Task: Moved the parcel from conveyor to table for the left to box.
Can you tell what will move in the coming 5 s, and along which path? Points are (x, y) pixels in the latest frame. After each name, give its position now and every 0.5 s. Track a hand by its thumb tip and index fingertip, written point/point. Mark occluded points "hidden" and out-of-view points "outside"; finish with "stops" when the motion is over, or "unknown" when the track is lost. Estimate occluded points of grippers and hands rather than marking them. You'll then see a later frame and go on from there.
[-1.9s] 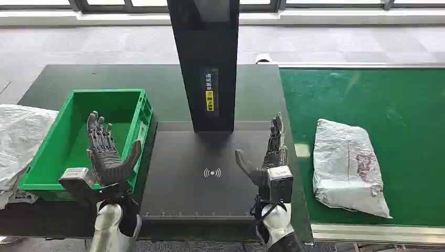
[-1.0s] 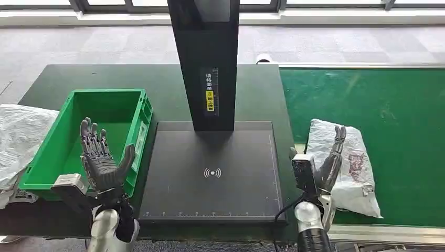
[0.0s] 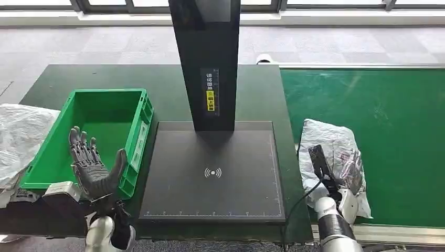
small grey plastic parcel with red stain: (332, 168) (330, 167) (327, 166) (326, 163) (327, 162) (324, 141) (282, 132) (242, 148) (220, 167) (216, 172) (216, 173)
long grey plastic parcel with brown stain: hidden hidden (444, 141) (443, 143) (442, 146) (442, 152) (442, 157) (442, 161) (442, 164) (442, 167) (441, 170)
right robot hand: (317, 157)/(357, 151) (322, 165)/(357, 166) (325, 171)/(349, 172) (330, 172)/(348, 173) (336, 169)/(355, 166) (343, 139)/(364, 133) (300, 127)/(320, 118) (256, 136)/(271, 123) (235, 147)/(245, 141) (230, 148)/(242, 135) (233, 148)/(271, 112)

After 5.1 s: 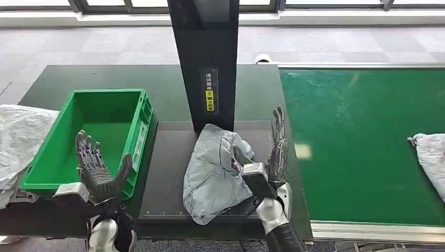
small grey plastic parcel with red stain: (216, 173) (216, 173) (216, 173) (218, 173) (221, 171) (216, 162) (205, 146) (158, 109) (138, 104) (121, 119) (105, 134)
long grey plastic parcel with brown stain: (441, 171) (439, 173) (437, 174) (435, 175) (432, 177) (429, 178) (426, 179) (421, 179) (418, 180) (415, 180) (412, 180)
left robot hand: (128, 155)/(82, 131) (156, 155)/(113, 123) (217, 167)/(194, 118) (222, 169)/(201, 122) (232, 167)/(222, 132) (228, 156)/(224, 135) (207, 137)/(199, 120) (160, 102)/(146, 85) (138, 91)/(116, 73) (116, 97)/(80, 75) (95, 103)/(45, 76)
right robot hand: (234, 148)/(280, 107) (283, 127)/(357, 93) (302, 125)/(395, 93) (305, 125)/(398, 93) (304, 124)/(396, 93) (305, 124)/(395, 94) (305, 123)/(396, 94) (308, 124)/(400, 95) (312, 126)/(406, 97) (314, 128)/(411, 100) (315, 131)/(415, 103)

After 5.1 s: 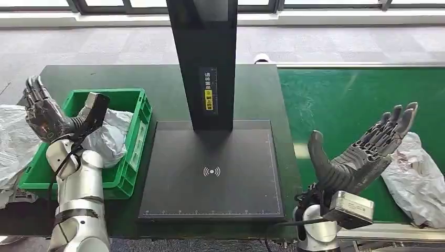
long grey plastic parcel with brown stain: (412, 180) (408, 180) (403, 180) (399, 180) (396, 180) (393, 180) (390, 180) (386, 180) (382, 180) (380, 180) (378, 180)
left robot hand: (90, 104)/(38, 77) (63, 99)/(11, 84) (91, 111)/(50, 92) (158, 134)/(132, 94) (166, 142)/(136, 104) (168, 142)/(138, 102) (165, 147)/(135, 109) (163, 152)/(132, 116) (161, 155)/(130, 121) stops
right robot hand: (316, 132)/(416, 104) (314, 134)/(410, 107) (305, 142)/(384, 112) (289, 152)/(346, 118) (269, 155)/(317, 113) (262, 153)/(312, 115) (303, 161)/(351, 136) (344, 169)/(389, 157) (377, 183)/(417, 180) (384, 199)/(414, 194) (382, 200)/(403, 200)

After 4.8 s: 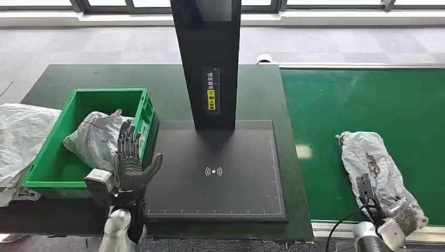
long grey plastic parcel with brown stain: (379, 180) (375, 179) (372, 179) (300, 116) (260, 114) (232, 117) (222, 132) (217, 146) (212, 150) (208, 155) (205, 157)
left robot hand: (160, 155)/(128, 121) (160, 155)/(128, 122) (160, 155)/(128, 122) (164, 157)/(132, 125) (166, 159)/(136, 125) (168, 159)/(138, 126) (167, 159)/(137, 126) (169, 159)/(138, 125) (177, 160)/(147, 124) (184, 162)/(156, 122) (208, 166)/(187, 122)
right robot hand: (382, 200)/(406, 200) (381, 200)/(399, 199) (380, 198)/(398, 196) (326, 149)/(346, 144) (286, 149)/(304, 140) (257, 152)/(272, 141) (244, 161)/(257, 150) (243, 166)/(262, 151) (255, 161)/(294, 137) (267, 156)/(325, 122) (280, 153)/(358, 115)

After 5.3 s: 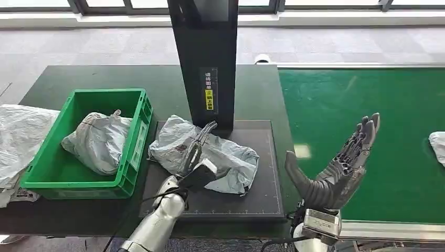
long grey plastic parcel with brown stain: (204, 157) (204, 157) (194, 156) (184, 155) (165, 135) (126, 105) (99, 95) (75, 109) (62, 123) (68, 128) (76, 130)
grey plastic parcel with red streak: (442, 152) (442, 155) (442, 159) (442, 163) (442, 167) (441, 171) (440, 174) (438, 176) (436, 177) (432, 178) (429, 178)
left robot hand: (229, 169)/(216, 123) (224, 165)/(213, 133) (214, 162)/(206, 138) (205, 159)/(198, 142) (183, 135)/(176, 120) (145, 104)/(135, 89) (118, 90)/(105, 77) (93, 92)/(79, 81) (79, 98)/(64, 89) (86, 104)/(57, 84) (93, 107)/(49, 75)
right robot hand: (289, 152)/(378, 114) (290, 152)/(380, 113) (289, 151)/(378, 112) (288, 150)/(376, 111) (288, 152)/(376, 113) (294, 154)/(386, 117) (301, 154)/(395, 119) (304, 154)/(399, 121) (304, 155)/(397, 123) (301, 156)/(391, 124) (298, 156)/(384, 124)

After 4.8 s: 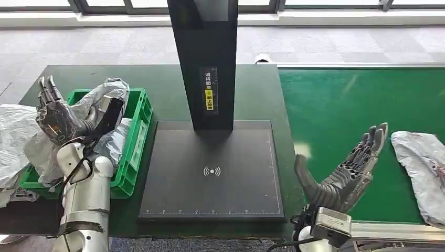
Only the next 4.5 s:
grey plastic parcel with red streak: (430, 178) (427, 178) (423, 179) (420, 179) (416, 179) (413, 179) (409, 179) (405, 179) (401, 180) (398, 180)
left robot hand: (94, 108)/(51, 77) (91, 105)/(47, 72) (53, 99)/(0, 101) (60, 99)/(9, 103) (103, 106)/(51, 84) (121, 130)/(87, 82) (146, 141)/(116, 93) (157, 144)/(129, 101) (166, 148)/(138, 107) (167, 150)/(140, 109)
right robot hand: (299, 156)/(386, 124) (297, 157)/(381, 123) (295, 154)/(377, 122) (296, 154)/(376, 123) (302, 156)/(380, 127) (301, 157)/(366, 126) (256, 159)/(299, 112) (237, 159)/(272, 110) (233, 160)/(269, 112) (247, 165)/(277, 121)

